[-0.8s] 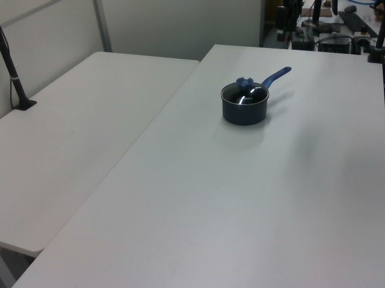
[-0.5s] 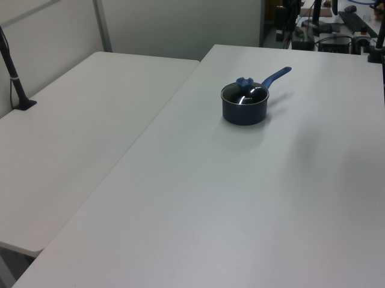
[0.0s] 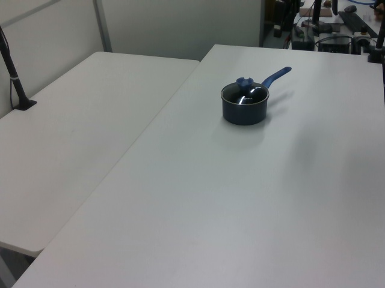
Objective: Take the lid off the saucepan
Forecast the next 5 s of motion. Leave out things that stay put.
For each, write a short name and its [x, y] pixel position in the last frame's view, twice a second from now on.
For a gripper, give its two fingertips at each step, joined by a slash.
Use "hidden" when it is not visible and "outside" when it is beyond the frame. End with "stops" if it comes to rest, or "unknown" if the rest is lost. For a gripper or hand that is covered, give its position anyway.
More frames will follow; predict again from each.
gripper: [288, 31]/[278, 38] [289, 30]/[278, 37] [291, 29]/[279, 36] [274, 33]/[261, 40] [259, 47]/[247, 56] [257, 55]/[247, 65] [253, 63]/[242, 74] [250, 74]/[241, 86] [247, 80]/[242, 88] stops

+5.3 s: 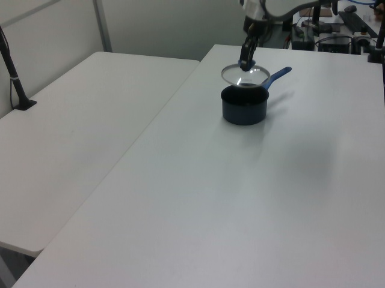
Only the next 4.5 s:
glass lid with blue knob: [245, 74] [251, 69] [262, 80] [269, 101] [265, 124] [256, 143] [253, 152] [252, 156] stops
gripper: [248, 62]/[243, 70] [254, 56]/[249, 63] [263, 63]/[260, 71] [269, 90]/[267, 98] [266, 110]/[264, 120] [256, 130]/[252, 141] [254, 138]/[249, 150] [254, 142]/[249, 154] [255, 130]/[248, 148] [268, 83]/[260, 98]

